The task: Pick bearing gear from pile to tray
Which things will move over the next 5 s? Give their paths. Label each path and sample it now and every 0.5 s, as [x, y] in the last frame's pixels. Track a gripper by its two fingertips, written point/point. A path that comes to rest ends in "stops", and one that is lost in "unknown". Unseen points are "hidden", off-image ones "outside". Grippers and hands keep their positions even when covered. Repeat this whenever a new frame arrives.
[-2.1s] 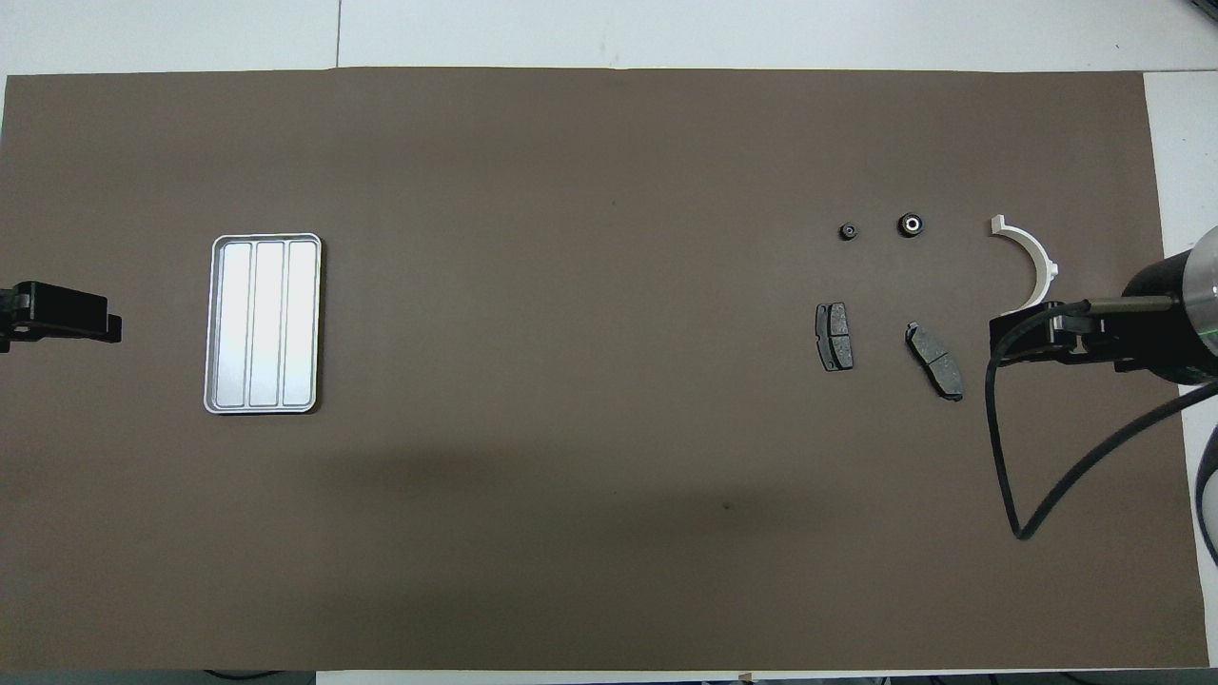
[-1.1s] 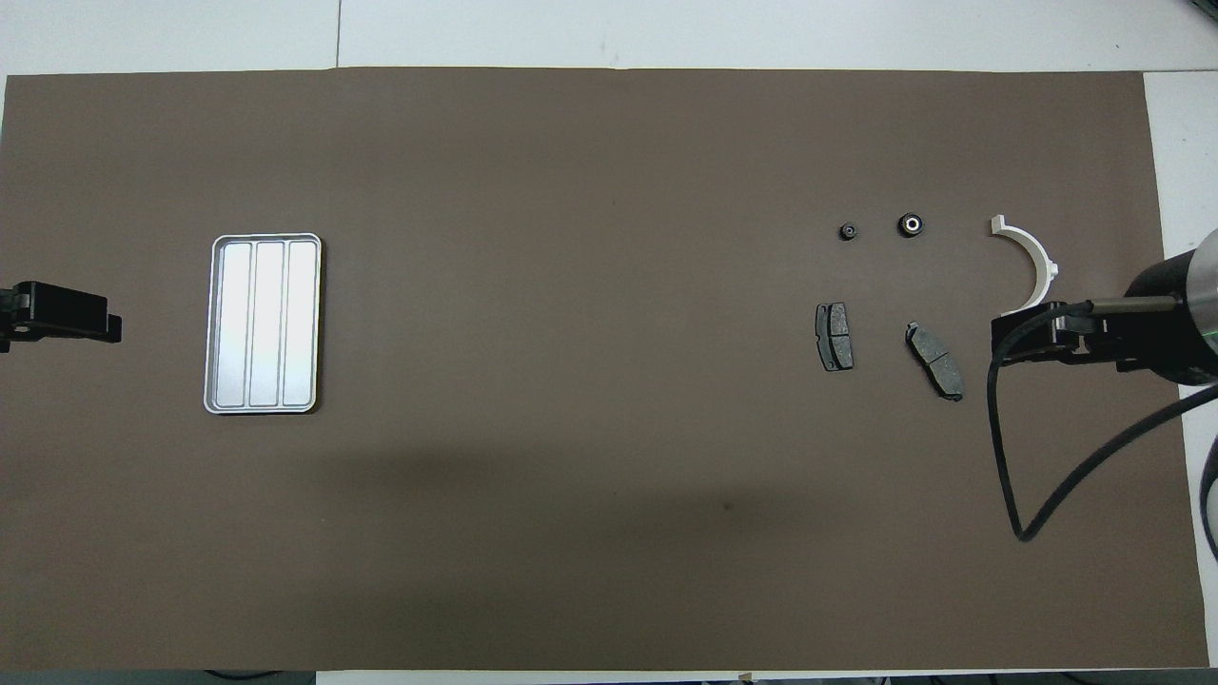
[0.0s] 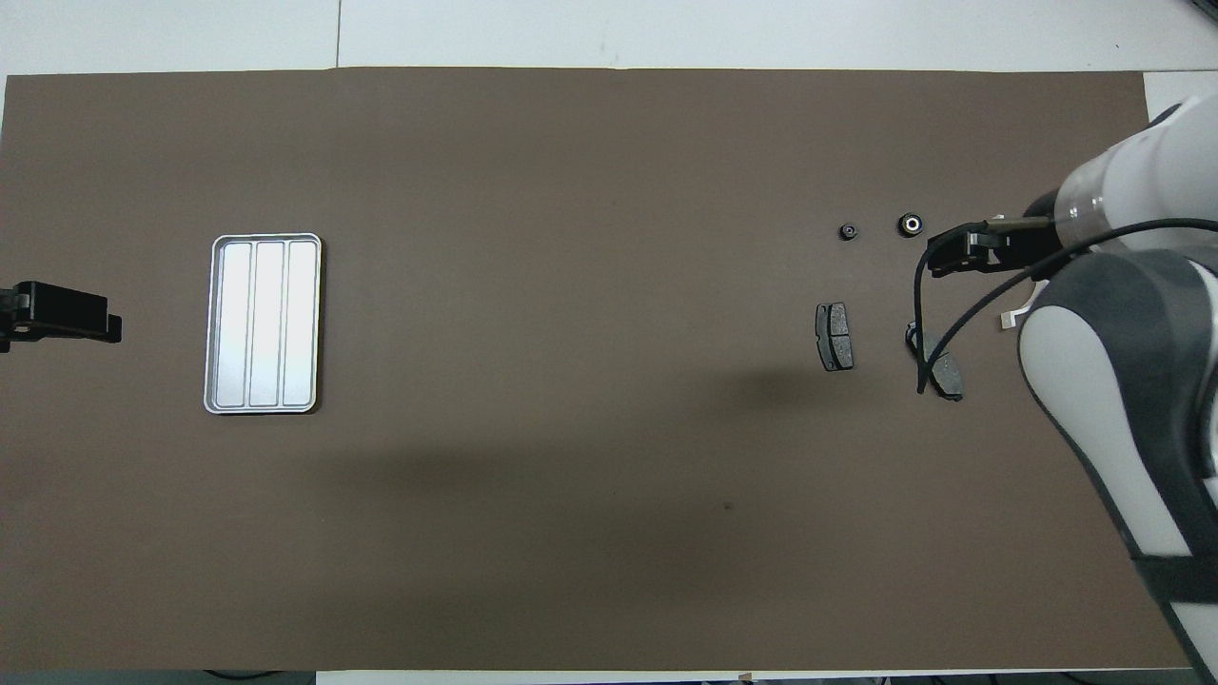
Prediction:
robot's left gripper: [114, 328]/[9, 339] [114, 328]/[10, 338] [114, 328]/[10, 338] [114, 328]/[10, 338] [114, 328]/[10, 338] [114, 328]/[10, 338] [114, 328]/[10, 339] [116, 328]/[12, 339] [112, 329]/[8, 340] [125, 327]/[27, 341] [168, 339]/[77, 351]
robot's right gripper: [1036, 272]/[942, 269] [954, 243]/[879, 237] [906, 238]/[841, 221] [889, 235]/[827, 218] [868, 234]/[823, 220] [857, 229]/[842, 224] [859, 232]/[844, 227] [879, 233]/[859, 230] [706, 306]/[687, 295] [570, 372]/[555, 358] [546, 388]/[534, 377]

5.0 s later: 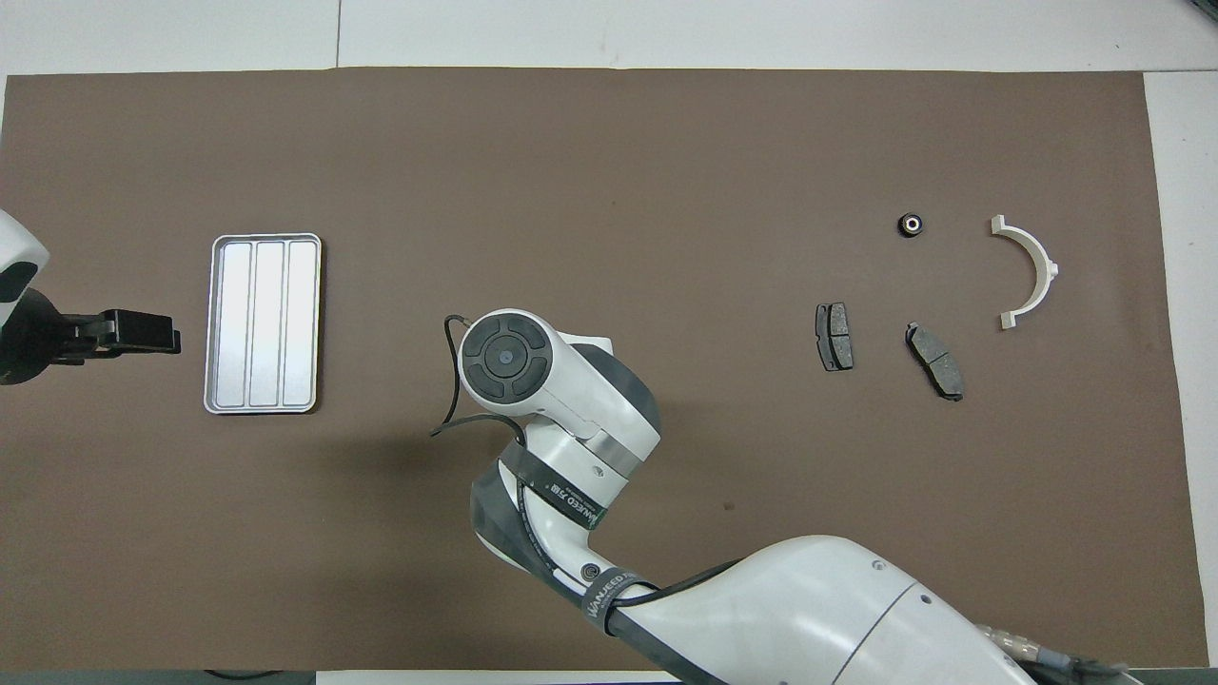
small black bearing gear: hidden hidden hidden [542, 375] [542, 375] [542, 375] hidden hidden hidden hidden [316, 303]
robot's left gripper: [173, 339]/[82, 351] [202, 332]/[114, 345] [237, 324]/[152, 339] [350, 302]/[273, 324] [469, 322]/[396, 343] [558, 349]/[493, 369] [575, 360]/[514, 379] [572, 365]/[515, 382] [559, 370]/[528, 379] [533, 353]/[516, 357] [262, 306]/[242, 305]
robot's right gripper: [547, 387]/[535, 376] [554, 376]/[543, 364] [576, 385]/[538, 347] [723, 302]/[661, 261] [920, 235]/[841, 221] [985, 223]/[913, 212] [962, 227]/[898, 212] [950, 228]/[888, 211] [939, 229]/[889, 215] [924, 226]/[901, 219] [922, 232]/[899, 226]

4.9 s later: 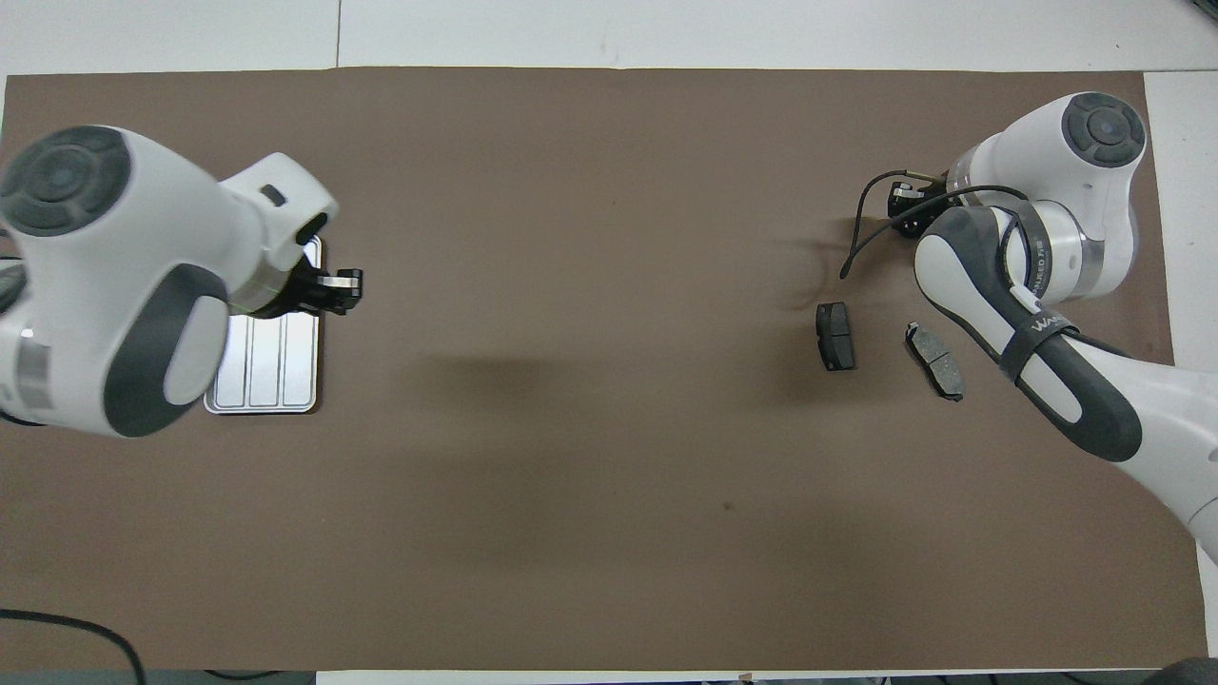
small black bearing gear: [344, 299] [200, 323] [237, 352] [242, 358] [252, 362] [262, 367] stops
larger black bearing gear with silver centre: [910, 225] [910, 223] hidden hidden hidden hidden hidden [582, 367] [582, 367] [582, 367] hidden
robot's left gripper: [314, 302]/[294, 303] [218, 333]/[200, 331] [240, 349]/[222, 348] [244, 357]/[227, 356] [258, 362]/[241, 360] [266, 366]/[250, 364] [275, 366]/[259, 365] [286, 356]/[229, 350] [461, 344]/[389, 351] [591, 361]/[525, 373] [595, 352]/[533, 365]
robot's right gripper: [921, 229]/[899, 222] [937, 231]/[910, 225] [809, 269]/[779, 259] [651, 335]/[627, 318] [610, 370]/[589, 354] [593, 375]/[574, 360] [598, 373]/[574, 353] [665, 323]/[615, 276] [847, 243]/[770, 219] [995, 212]/[910, 205] [1005, 208]/[918, 205]

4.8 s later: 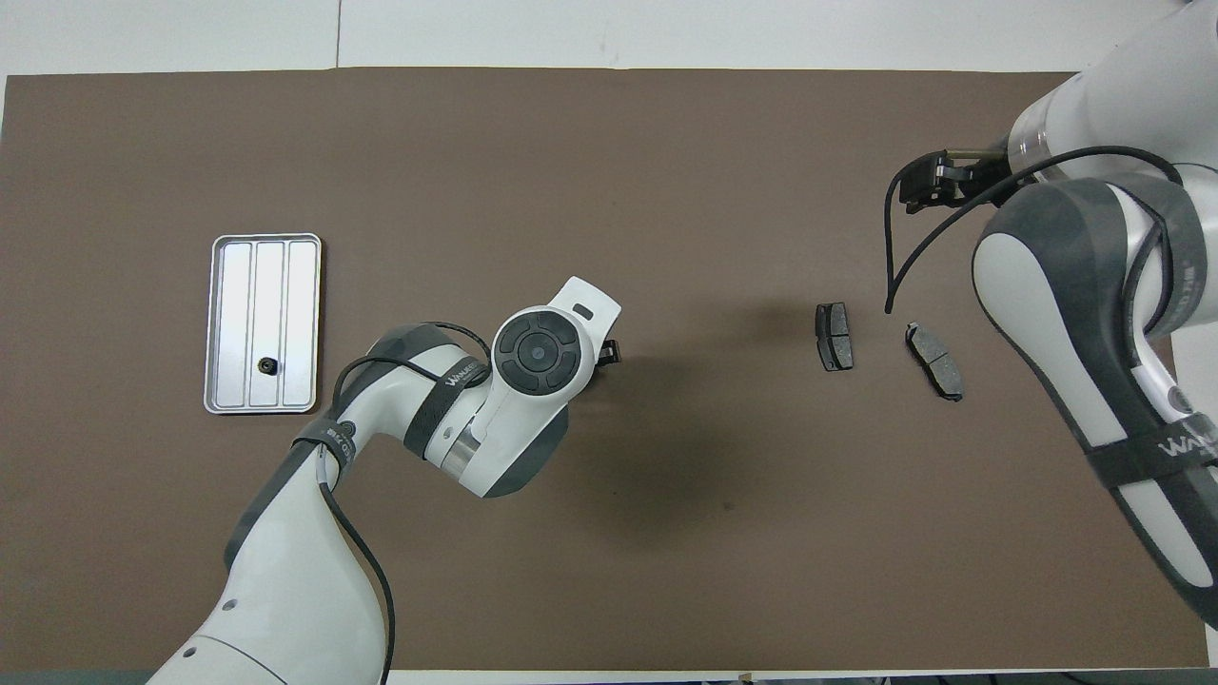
larger black bearing gear with silver centre: hidden hidden hidden hidden hidden [281, 297] [207, 304] [237, 302] [261, 302] stops
robot's left gripper: [594, 354]/[531, 367] [602, 358]/[539, 370] [608, 369]/[559, 378] [589, 370]/[566, 374] [494, 320]/[468, 324] [263, 301]/[235, 300] [231, 305]/[206, 302] [256, 300]/[233, 298] [269, 306]/[246, 304] [279, 312]/[252, 309] [263, 279]/[192, 274]
robot's right gripper: [1000, 211]/[914, 204] [1026, 203]/[938, 203] [1115, 259]/[1014, 264] [1161, 309]/[1051, 321] [1181, 310]/[1068, 323] [1175, 311]/[1062, 324] [1157, 312]/[1046, 319] [1149, 311]/[1039, 319] [1132, 308]/[1024, 317] stops

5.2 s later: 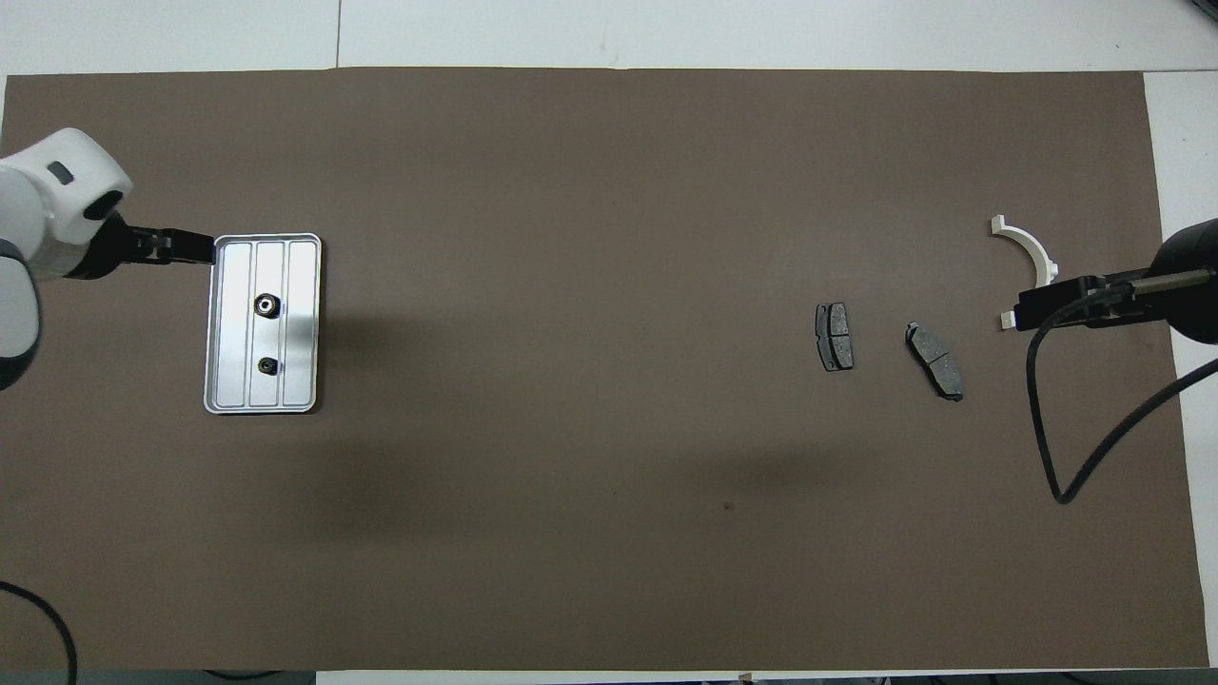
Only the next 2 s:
robot's left gripper: [193, 246]/[112, 248] [85, 250]/outside [100, 312]/outside [111, 330]/[4, 344] [143, 333]/[36, 340]

